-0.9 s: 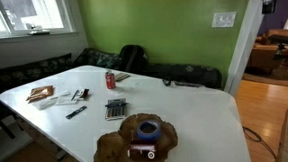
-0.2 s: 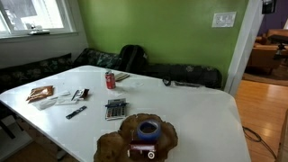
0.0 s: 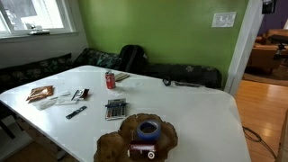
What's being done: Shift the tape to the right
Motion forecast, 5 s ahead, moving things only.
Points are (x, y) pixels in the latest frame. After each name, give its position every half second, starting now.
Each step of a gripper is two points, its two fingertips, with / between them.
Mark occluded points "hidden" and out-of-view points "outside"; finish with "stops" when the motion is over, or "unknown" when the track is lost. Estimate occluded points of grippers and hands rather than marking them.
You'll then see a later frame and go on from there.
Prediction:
blue tape roll: (149, 130) (149, 130) (149, 130) (149, 130) (149, 130) (149, 130) (149, 130) (149, 130) (149, 130) (149, 129) (148, 116)
gripper: (271, 13)/(267, 13) (271, 13)/(267, 13) (266, 14)/(263, 15) (222, 30)/(218, 37) (201, 33)/(194, 37) (169, 70)/(154, 74) (166, 89)/(151, 95) (165, 95)/(145, 97) (170, 119)/(148, 121) (174, 127)/(154, 128) (165, 130)/(157, 130)

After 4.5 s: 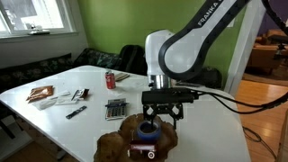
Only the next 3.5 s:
blue tape roll: (149, 130) (148, 117) (147, 105) (146, 92) (152, 89) (170, 87) (186, 86) (185, 89)
gripper: (174, 127)/(153, 128) (166, 130)/(157, 130) (157, 126)/(154, 126) (157, 94)/(154, 94) (160, 91)/(158, 90) (181, 81)/(180, 80) (192, 89)/(191, 88) (191, 92)/(189, 91)

